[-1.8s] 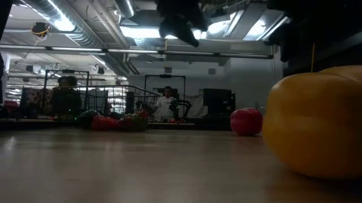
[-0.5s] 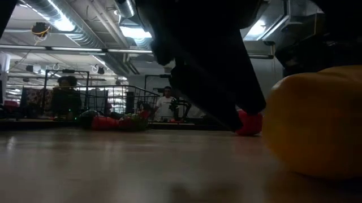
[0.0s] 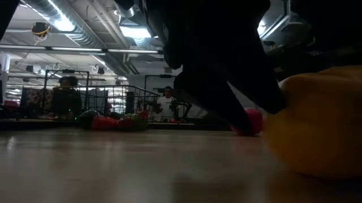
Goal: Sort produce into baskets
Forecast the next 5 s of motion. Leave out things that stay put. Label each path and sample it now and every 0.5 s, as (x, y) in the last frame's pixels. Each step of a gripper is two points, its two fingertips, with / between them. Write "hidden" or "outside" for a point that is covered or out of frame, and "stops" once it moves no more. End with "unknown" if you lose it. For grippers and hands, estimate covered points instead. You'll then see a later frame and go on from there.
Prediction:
yellow bell pepper: (321, 122) (318, 121) (286, 119) (254, 118) (230, 117) (220, 114) (214, 114) (213, 119) stops
robot's left gripper: (248, 126)/(276, 104) (249, 127)/(274, 110) (231, 127)/(245, 117) (217, 131)/(226, 128) (201, 130)/(207, 132) (196, 121)/(199, 124) (192, 117)/(194, 121) (192, 117)/(195, 120) (183, 120)/(185, 122) (187, 114)/(189, 116) (188, 113)/(191, 115)
robot's right gripper: outside/(300, 106) (346, 99)/(288, 102) (283, 103)/(254, 103) (241, 107)/(228, 106) (222, 111)/(218, 107) (214, 108)/(213, 105) (212, 107)/(213, 103) (216, 110)/(217, 105) (221, 104)/(223, 98) (253, 57)/(252, 57) (282, 14)/(276, 24)

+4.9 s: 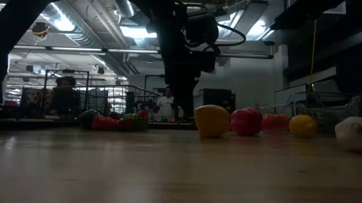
robot's left gripper: (188, 113)/(190, 115) (189, 113)/(192, 115) (189, 113)/(193, 115) (194, 112)/(198, 113) (194, 112)/(198, 113) (194, 112)/(198, 113) (195, 112)/(199, 113) (195, 112)/(199, 113) (193, 112)/(195, 114) (196, 111)/(199, 107) (210, 104)/(210, 103)
robot's right gripper: (277, 18)/(272, 26) (280, 29)/(272, 41) (288, 43)/(281, 53) (291, 63)/(284, 71) (289, 67)/(283, 74) (289, 64)/(281, 70) (285, 60)/(278, 66) stops

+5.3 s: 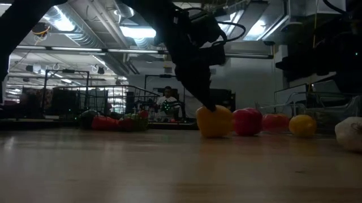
yellow bell pepper: (214, 121) (216, 121) (217, 121) (218, 121) (217, 121) (207, 98) (174, 78) (150, 78) (139, 87) (137, 100) (136, 107)
robot's left gripper: (213, 109)/(213, 110) (214, 118)/(214, 121) (212, 118)/(214, 121) (216, 117)/(218, 120) (216, 116)/(219, 119) (209, 94)/(212, 93) (173, 75)/(178, 72) (146, 78)/(155, 76) (138, 84)/(147, 82) (134, 100)/(142, 100) (135, 104)/(143, 105)

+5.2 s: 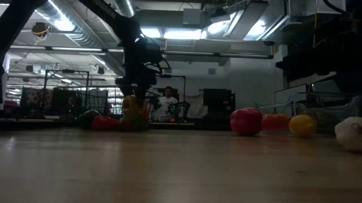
robot's left gripper: (131, 104)/(141, 106) (132, 104)/(142, 106) (136, 92)/(147, 93) (161, 56)/(176, 48) (197, 53)/(211, 44) (226, 79)/(243, 71) (234, 85)/(253, 77) (234, 87)/(252, 79) (234, 87)/(253, 78) (234, 87)/(253, 78) (224, 91)/(241, 85)
robot's right gripper: (285, 61)/(278, 67) (285, 61)/(278, 67) (285, 61)/(278, 67) (285, 61)/(278, 67) (285, 61)/(278, 67) (285, 61)/(278, 67) (285, 61)/(278, 67) (285, 61)/(278, 67) (281, 34)/(278, 45) (265, 46)/(270, 52) (254, 63)/(260, 63)

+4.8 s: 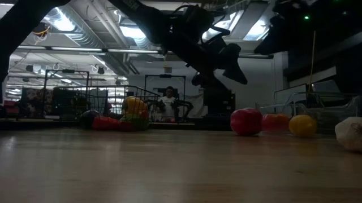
red bell pepper: (246, 122) (246, 122) (246, 122) (243, 122) (239, 122) (237, 121) (237, 121) (232, 121) (227, 121) (225, 121) (220, 121)
robot's left gripper: (228, 89)/(246, 82) (220, 96)/(237, 91) (219, 97)/(236, 93) (219, 97)/(236, 92) (219, 97)/(236, 92) (219, 97)/(236, 92) (219, 98)/(236, 92) (216, 100)/(236, 93) (212, 104)/(232, 99) (213, 112)/(231, 110) (212, 124)/(229, 125)
robot's right gripper: (256, 50)/(263, 53) (253, 88)/(258, 86) (254, 105)/(258, 101) (254, 109)/(257, 105) (245, 105)/(247, 103) (241, 97)/(244, 94) (244, 106)/(248, 100) (241, 115)/(243, 112) (239, 114)/(242, 114) (238, 114)/(241, 114) (234, 110)/(236, 112)

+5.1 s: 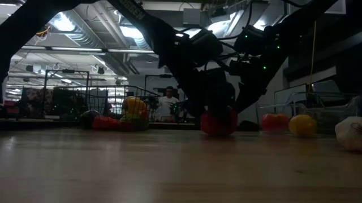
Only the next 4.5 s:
red bell pepper: (219, 121) (219, 121) (215, 96) (175, 83) (135, 70) (124, 93) (127, 98) stops
robot's left gripper: (212, 125)/(230, 126) (214, 124)/(229, 125) (210, 102)/(225, 99) (174, 72)/(186, 68) (131, 74)/(142, 76) (119, 95)/(130, 100) (122, 99)/(135, 104) stops
robot's right gripper: (233, 110)/(236, 111) (234, 103)/(235, 104) (237, 75)/(238, 77) (246, 59)/(248, 62) (259, 45)/(259, 51) (273, 52)/(272, 60) (275, 74)/(274, 81) (277, 89)/(278, 94) (278, 92)/(278, 97) (278, 93)/(278, 98)

